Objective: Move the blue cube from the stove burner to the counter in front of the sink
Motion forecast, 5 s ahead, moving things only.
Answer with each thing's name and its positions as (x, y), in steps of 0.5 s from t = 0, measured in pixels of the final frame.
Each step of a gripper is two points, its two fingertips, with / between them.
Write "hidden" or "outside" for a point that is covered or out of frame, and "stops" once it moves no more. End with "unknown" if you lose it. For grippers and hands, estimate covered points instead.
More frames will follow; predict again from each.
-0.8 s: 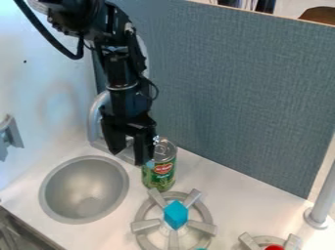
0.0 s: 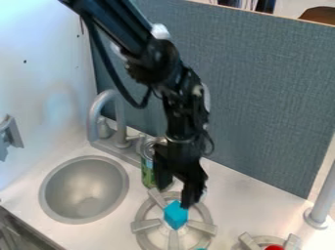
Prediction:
blue cube: (176, 214) (176, 214) (176, 214) (176, 214) (176, 214) (176, 214) (176, 214) (173, 215) (165, 214) (131, 212) (110, 216)
black robot gripper: (161, 189)/(185, 207) (157, 192)/(180, 211) (153, 196)/(175, 216) (149, 199)/(171, 219) (151, 203)/(173, 224) (153, 205)/(176, 225) (155, 209)/(178, 228) (156, 215)/(175, 231) (149, 215)/(166, 231) (116, 214)/(133, 228) (95, 220)/(112, 232)

